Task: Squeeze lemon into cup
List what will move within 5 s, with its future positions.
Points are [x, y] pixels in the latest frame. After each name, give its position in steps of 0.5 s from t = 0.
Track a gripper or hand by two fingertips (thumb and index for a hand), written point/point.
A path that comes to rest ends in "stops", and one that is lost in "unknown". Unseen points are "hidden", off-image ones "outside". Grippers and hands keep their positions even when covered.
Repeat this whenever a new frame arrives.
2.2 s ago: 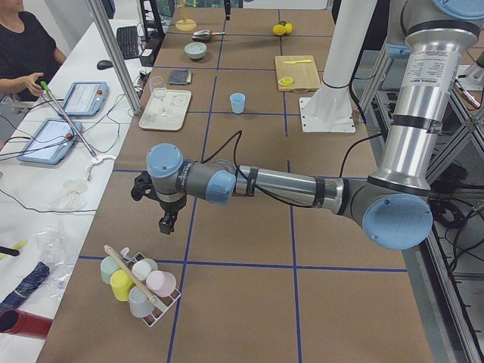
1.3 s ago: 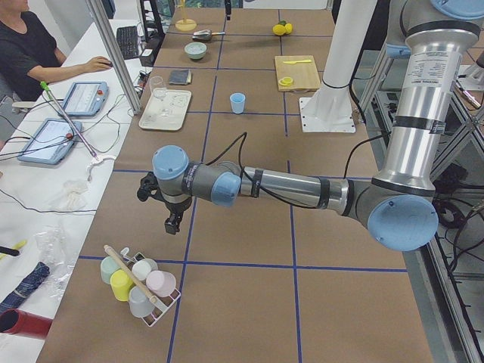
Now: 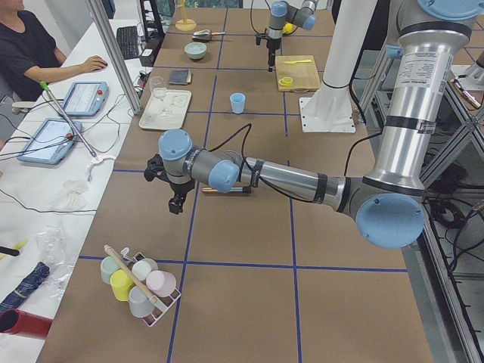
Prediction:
yellow lemon slice: [287, 80] [287, 80] [287, 80] [287, 80] [287, 80] [287, 80] [286, 77] [279, 76] [270, 75] [256, 80] [242, 87]
right gripper: [270, 71]/[271, 69] [277, 75]/[278, 72] [284, 79]/[285, 76] [291, 84]/[292, 80] [289, 84]/[291, 80] [287, 83]/[288, 80] [285, 80]/[286, 77] [277, 79]/[278, 76] [267, 79]/[269, 76] [253, 85]/[255, 82] [237, 91]/[239, 88]

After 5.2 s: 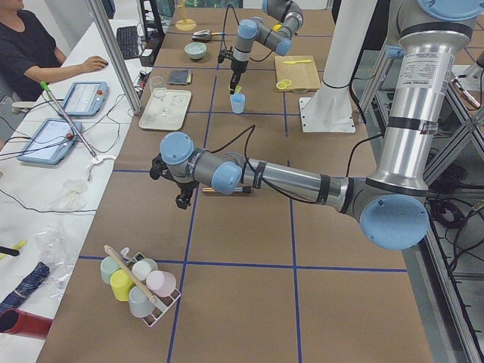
metal muddler with black tip: [227, 190] [227, 190] [227, 190] [227, 190] [227, 190] [227, 190] [223, 166] [220, 141] [216, 116] [218, 102] [221, 90]
left gripper: [181, 208]/[185, 204] [181, 207]/[185, 203] [181, 206]/[185, 202] [194, 199]/[196, 195] [207, 196]/[208, 191] [216, 197]/[217, 191] [214, 171]/[215, 166] [212, 144]/[214, 140] [211, 118]/[212, 114] [213, 103]/[214, 99] [216, 90]/[217, 86]
right gripper: [231, 93]/[234, 90] [231, 95]/[234, 91] [234, 93]/[236, 90] [234, 73]/[236, 70] [233, 59]/[235, 57] [233, 54]/[234, 52] [232, 53]/[234, 51] [231, 52]/[233, 49] [230, 50]/[232, 48] [229, 48]/[231, 46] [229, 46]/[230, 44]
human hand: [100, 61]/[107, 64] [100, 61]/[107, 64] [100, 61]/[107, 64] [100, 61]/[107, 64] [100, 61]/[107, 64] [100, 61]/[107, 64] [98, 60]/[105, 63] [97, 59]/[104, 62] [95, 58]/[102, 61] [79, 65]/[85, 69] [61, 73]/[66, 79]

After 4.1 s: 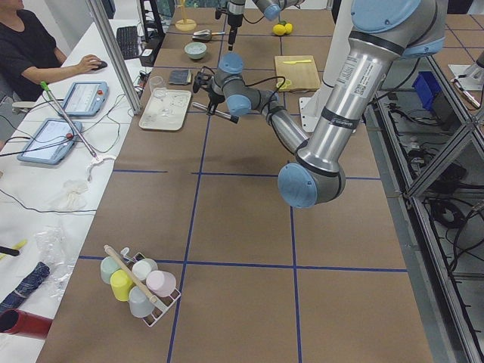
metal muddler with black tip: [216, 113] [218, 100] [221, 88] [224, 76] [226, 78] [228, 82] [230, 85] [231, 88] [233, 90] [230, 87] [227, 84]
left gripper: [210, 114]/[212, 110] [213, 101]/[215, 97] [217, 88]/[218, 84] [220, 75]/[221, 71] [222, 77]/[222, 73] [223, 80]/[224, 77] [225, 84]/[226, 80] [227, 87]/[228, 83] [228, 89]/[229, 85] [225, 85]/[226, 81] [222, 81]/[223, 78]
human hand: [95, 58]/[102, 61] [77, 66]/[83, 71] [58, 74]/[63, 80] [39, 83]/[44, 89] stops

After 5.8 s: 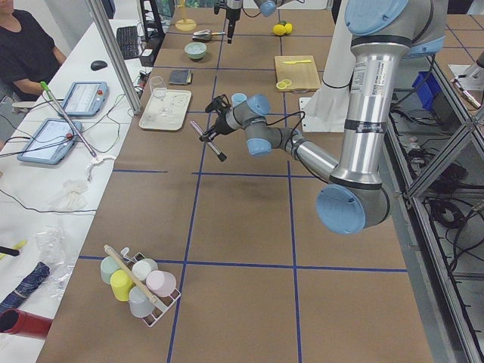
metal muddler with black tip: [209, 141] [216, 160] [224, 178] [228, 189] [228, 191] [228, 192] [228, 192] hidden hidden hidden hidden
left gripper: [203, 140]/[204, 137] [210, 160]/[211, 157] [216, 181]/[217, 177] [220, 192]/[221, 188] [220, 194]/[220, 190] [216, 196]/[217, 192] [199, 199]/[201, 195] [191, 216]/[193, 212] [188, 245]/[191, 241] [188, 258]/[191, 254] [191, 260]/[194, 255]
right gripper: [229, 43]/[231, 41] [229, 43]/[231, 40] [230, 42]/[231, 40] [230, 42]/[232, 39] [230, 42]/[232, 39] [230, 40]/[231, 38] [226, 34]/[227, 32] outside outside outside outside

